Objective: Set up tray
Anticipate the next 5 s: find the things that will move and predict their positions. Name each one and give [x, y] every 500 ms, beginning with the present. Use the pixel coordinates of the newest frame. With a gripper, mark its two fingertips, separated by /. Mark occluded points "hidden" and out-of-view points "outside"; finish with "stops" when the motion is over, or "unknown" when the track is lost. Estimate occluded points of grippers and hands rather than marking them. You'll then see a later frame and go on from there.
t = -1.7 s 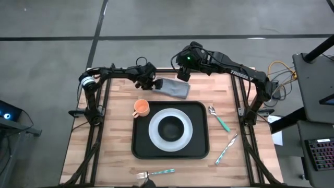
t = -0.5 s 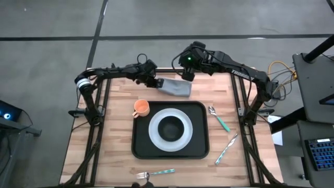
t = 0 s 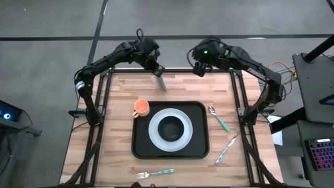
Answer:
gray folded napkin: [160, 79] [163, 84] [164, 86] [163, 88] [164, 95] [166, 105] stops
robot's left gripper: [157, 70]/[157, 70] [156, 80]/[156, 80] [157, 75]/[157, 75] [155, 81]/[155, 81] [156, 86]/[156, 86] [158, 97]/[158, 97] stops
robot's right gripper: [196, 58]/[200, 50] [194, 66]/[195, 58] [188, 67]/[189, 59] [180, 71]/[179, 59] [169, 82]/[166, 70] [170, 94]/[164, 83] [169, 100]/[163, 89] [168, 101]/[163, 91] [165, 96]/[162, 91] [166, 100]/[160, 88] [164, 103]/[158, 91]

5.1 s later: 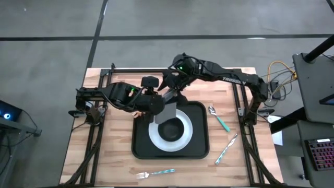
gray folded napkin: [166, 107] [165, 104] [184, 114] [197, 135] [198, 147] [201, 137] [201, 132] [200, 129] stops
robot's left gripper: [159, 97]/[159, 97] [159, 97]/[159, 97] [139, 79]/[141, 84] [122, 73]/[124, 80] [125, 77]/[127, 84] [125, 77]/[128, 84] [125, 78]/[128, 84] [127, 81]/[128, 88] [128, 84]/[129, 91] stops
robot's right gripper: [164, 103]/[158, 92] [163, 99]/[163, 98] [179, 100]/[179, 100] [197, 137]/[197, 137] [196, 139]/[196, 139] [199, 125]/[199, 125] [197, 121]/[197, 121] [195, 117]/[195, 117] [197, 109]/[198, 106] [197, 123]/[197, 121] [194, 134]/[194, 132]

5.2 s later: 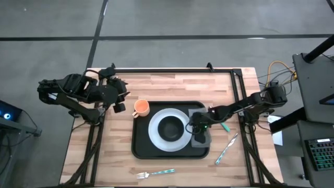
robot's right gripper: [191, 134]/[191, 132] [186, 134]/[186, 132] [190, 139]/[190, 137] [191, 143]/[191, 141] [188, 143]/[188, 141] [174, 151]/[173, 146] [161, 170]/[161, 163] [155, 175]/[155, 168] stops

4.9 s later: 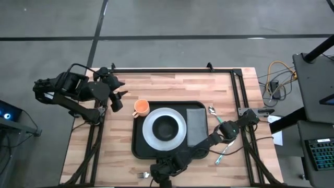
fork with patterned teal handle: [156, 173] [156, 173] [157, 174] [162, 168] [179, 140] [188, 125] [190, 126] stops
robot's left gripper: [125, 84]/[127, 91] [125, 84]/[128, 91] [125, 84]/[127, 91] [124, 85]/[127, 91] [122, 84]/[125, 90] [118, 82]/[121, 87] [117, 81]/[120, 87] [116, 82]/[119, 87] [115, 82]/[118, 87] [116, 83]/[118, 89] [115, 84]/[117, 90]
robot's right gripper: [157, 175]/[156, 169] [157, 176]/[157, 171] [160, 173]/[160, 173] [162, 172]/[162, 172] [181, 132]/[181, 132] [191, 121]/[191, 121] [191, 126]/[191, 126] [192, 125]/[192, 125] [190, 128]/[191, 128] [189, 127]/[194, 126] [201, 126]/[206, 125]

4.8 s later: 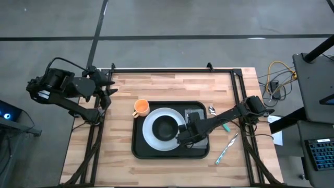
robot's left gripper: [115, 83]/[118, 89] [115, 86]/[117, 92] [114, 88]/[116, 94] [113, 89]/[115, 95] [113, 89]/[115, 95] [114, 90]/[116, 96] [114, 90]/[116, 96] [115, 90]/[117, 96] [117, 91]/[119, 97] stops
robot's right gripper: [192, 125]/[197, 124] [208, 137]/[215, 137] [209, 142]/[217, 142] [211, 144]/[219, 145] [218, 148]/[226, 150] [222, 149]/[229, 151] [227, 149]/[235, 151] [231, 153]/[239, 155] [229, 151]/[237, 153] [227, 149]/[234, 151] [223, 147]/[230, 148]

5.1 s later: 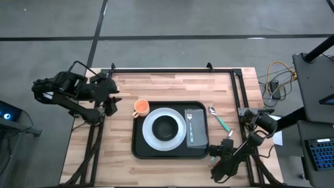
knife with patterned teal handle: [222, 146] [222, 146] [222, 146] [222, 146] [222, 146] [222, 146] [222, 146] [220, 146] [217, 146] [216, 145] [215, 155]
robot's left gripper: [119, 92]/[122, 98] [119, 92]/[121, 98] [119, 94]/[121, 100] [119, 94]/[121, 100] [119, 95]/[121, 101] [119, 97]/[121, 103] [119, 99]/[121, 105] stops
robot's right gripper: [223, 147]/[230, 148] [222, 151]/[231, 152] [221, 148]/[229, 150] [215, 145]/[223, 146] [216, 145]/[223, 147] [216, 146]/[223, 147] [216, 146]/[223, 147] [216, 147]/[223, 148] [216, 147]/[220, 148] [217, 147]/[217, 148] [215, 155]/[215, 155]

